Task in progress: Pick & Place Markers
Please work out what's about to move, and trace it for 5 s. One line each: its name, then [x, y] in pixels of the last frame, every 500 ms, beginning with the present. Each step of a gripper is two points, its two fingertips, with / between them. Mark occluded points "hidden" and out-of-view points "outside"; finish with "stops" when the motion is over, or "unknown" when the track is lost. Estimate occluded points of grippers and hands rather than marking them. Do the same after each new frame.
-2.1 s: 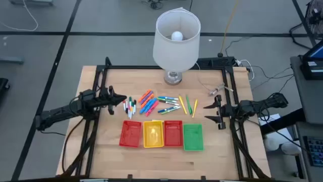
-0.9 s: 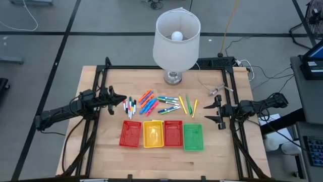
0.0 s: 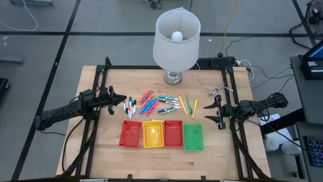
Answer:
robot's left gripper: [127, 97]/[127, 98] [127, 97]/[127, 98] [127, 97]/[127, 98] [127, 97]/[127, 98] [127, 97]/[127, 98] [127, 97]/[127, 98] [127, 97]/[127, 97] [127, 103]/[127, 104] [128, 107]/[127, 107] stops

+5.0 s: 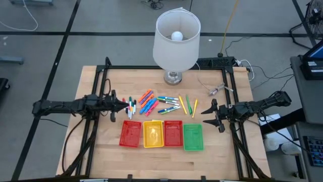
robot's right gripper: [203, 121]/[201, 114] [203, 121]/[201, 114] [203, 121]/[201, 114] [203, 121]/[201, 114] [203, 122]/[201, 115] [203, 122]/[201, 115] [203, 122]/[201, 115] [203, 122]/[201, 116] [203, 121]/[201, 115] [203, 122]/[201, 115] [200, 110]/[201, 104]

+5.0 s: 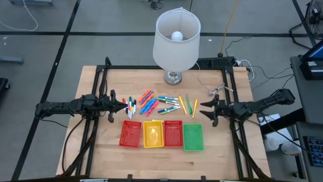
yellow pen: [195, 108] hidden hidden [196, 109] hidden hidden hidden hidden [190, 118] [190, 131] [192, 137]
robot's right gripper: [200, 110]/[201, 104] [191, 105]/[196, 101] [193, 113]/[199, 111] [194, 111]/[199, 108] [196, 113]/[201, 110] [199, 115]/[202, 113] [200, 114]/[200, 114] [194, 110]/[195, 109] [186, 117]/[187, 117] [192, 135]/[192, 135] [195, 144]/[195, 143]

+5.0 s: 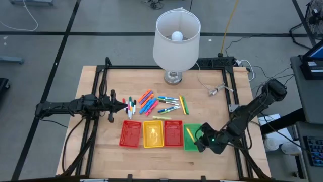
robot's right gripper: [195, 144]/[195, 144] [197, 142]/[198, 141] [197, 141]/[198, 140] [188, 141]/[188, 140] [176, 126]/[177, 124] [173, 115]/[174, 113] [172, 110]/[173, 108] [173, 110]/[173, 108] [173, 101]/[174, 99] [183, 99]/[189, 94] [183, 103]/[188, 99]

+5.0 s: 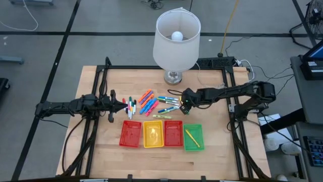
green pen: [185, 105] hidden hidden hidden hidden hidden hidden hidden hidden [191, 120] [192, 136]
robot's right gripper: [184, 103]/[188, 100] [183, 106]/[188, 102] [185, 108]/[189, 104] [189, 106]/[193, 102] [186, 105]/[190, 101] [187, 106]/[191, 103] [188, 107]/[189, 106] [188, 106]/[189, 105] [187, 103]/[188, 103] [189, 121]/[190, 120] [194, 136]/[194, 136]

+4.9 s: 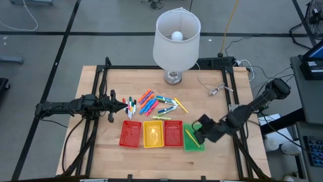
green pen: [192, 135] [193, 138] [189, 141] [184, 143] [181, 142] [189, 134] [192, 132] [192, 134] [192, 134] [192, 137] [192, 140]
robot's right gripper: [194, 134]/[194, 133] [193, 139]/[194, 138] [194, 138]/[194, 138] [185, 138]/[186, 137] [181, 148]/[181, 147] [192, 130]/[193, 129] [195, 135]/[195, 134] [195, 136]/[196, 136] [193, 135]/[194, 134] [192, 135]/[195, 134] [186, 124]/[188, 121]

